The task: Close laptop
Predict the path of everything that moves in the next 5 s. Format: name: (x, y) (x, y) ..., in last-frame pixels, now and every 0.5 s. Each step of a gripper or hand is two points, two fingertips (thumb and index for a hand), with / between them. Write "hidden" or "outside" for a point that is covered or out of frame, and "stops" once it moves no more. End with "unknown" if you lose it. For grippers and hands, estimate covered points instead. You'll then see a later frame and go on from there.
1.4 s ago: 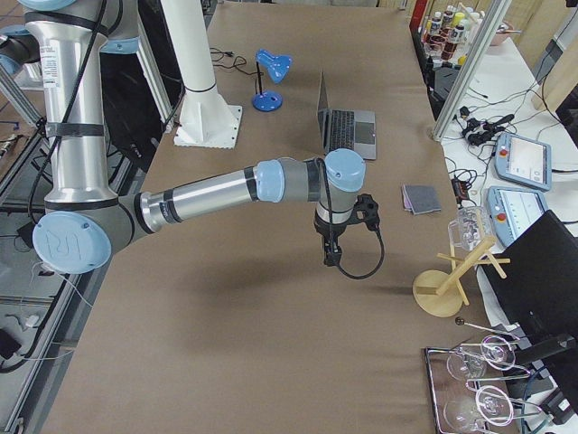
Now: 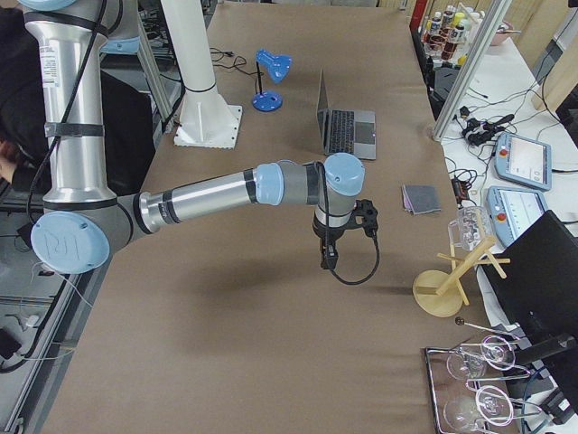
left gripper: (329, 269)/(329, 267) (330, 267)/(330, 264) (326, 240)/(326, 238) (322, 211)/(322, 208) (316, 183)/(316, 180) (307, 158)/(307, 155) (298, 133)/(298, 131) (298, 122)/(298, 120) (304, 120)/(304, 118) (310, 117)/(310, 115) (319, 113)/(319, 111)
right gripper: outside outside outside outside outside outside (303, 59)/(303, 57) (307, 63)/(307, 61) (312, 71)/(312, 69) (319, 75)/(319, 73) (327, 74)/(327, 72)
person's hand: (15, 159)/(18, 165) (20, 305)/(24, 310) outside outside outside outside outside outside outside outside outside

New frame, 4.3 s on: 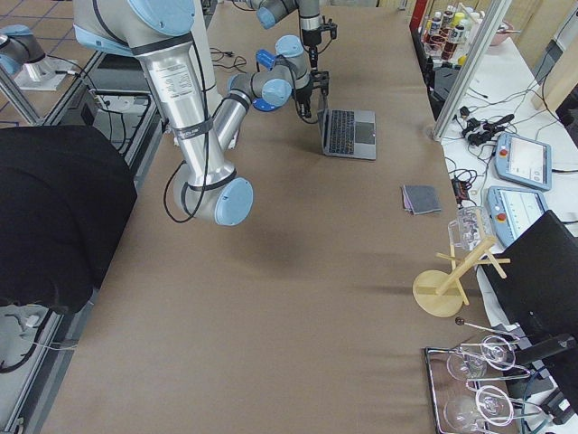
left gripper: (307, 118)/(307, 117) (316, 115)/(316, 113) (326, 115)/(326, 113) (340, 124)/(340, 122) (354, 133)/(354, 132) (362, 136)/(362, 134) (364, 158)/(364, 156) (366, 211)/(366, 209) (359, 253)/(359, 250) (350, 291)/(350, 289) (345, 309)/(345, 307)
right gripper: (315, 75)/(315, 73) (324, 74)/(324, 72) (333, 77)/(333, 75) (344, 89)/(344, 87) (355, 101)/(355, 99) (362, 101)/(362, 99) (359, 74)/(359, 72) (345, 25)/(345, 23) outside outside outside

